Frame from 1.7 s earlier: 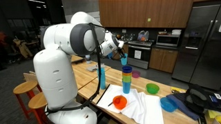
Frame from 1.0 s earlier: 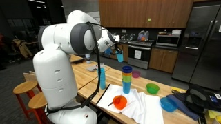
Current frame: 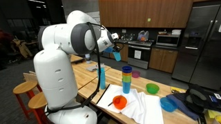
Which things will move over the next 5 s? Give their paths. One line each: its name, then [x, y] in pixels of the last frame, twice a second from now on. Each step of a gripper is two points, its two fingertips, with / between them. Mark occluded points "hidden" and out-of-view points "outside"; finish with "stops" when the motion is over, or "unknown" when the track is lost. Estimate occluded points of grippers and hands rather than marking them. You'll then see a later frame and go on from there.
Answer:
light blue plastic cup: [117, 55] [112, 55] [108, 55] [105, 54] [103, 53] [102, 53] [102, 56] stops
gripper: [119, 52]/[119, 51] [110, 52]/[109, 52] [107, 50]/[107, 50] [107, 49]/[106, 50] [105, 49]/[104, 49] [103, 46]/[102, 47] [103, 50]/[102, 51] stops

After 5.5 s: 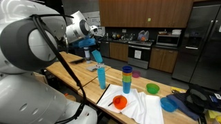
light blue plastic cup: [97, 56] [99, 58] [100, 60] [101, 61] [101, 62] [101, 62] stops
gripper: [100, 51]/[99, 51] [102, 51]/[102, 51] [103, 55]/[103, 55] [104, 57]/[104, 57] [105, 59]/[104, 59] stops

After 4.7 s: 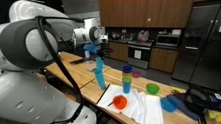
light blue plastic cup: [99, 64] [102, 64] [105, 63] [105, 64] [105, 62] [104, 57] [101, 57] [98, 57] [98, 58] [99, 59] [100, 61]
gripper: [103, 60]/[103, 60] [105, 61]/[105, 60] [109, 60]/[108, 60] [109, 59]/[108, 59] [109, 58]/[109, 58] [107, 51]/[107, 51] [100, 50]/[100, 50] [100, 51]/[100, 51] [101, 53]/[101, 53] [103, 55]/[103, 55] [104, 56]/[103, 56]

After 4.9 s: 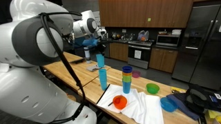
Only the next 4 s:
light blue plastic cup: [100, 61] [100, 63] [100, 64] [100, 65] [100, 66] [102, 72] [103, 74] stops
gripper: [104, 56]/[103, 55] [104, 57]/[103, 57] [104, 59]/[103, 59] [104, 60]/[103, 60] [104, 61]/[103, 61] [105, 61]/[102, 61] [105, 61]/[102, 61] [107, 59]/[102, 58] [112, 52]/[106, 51]

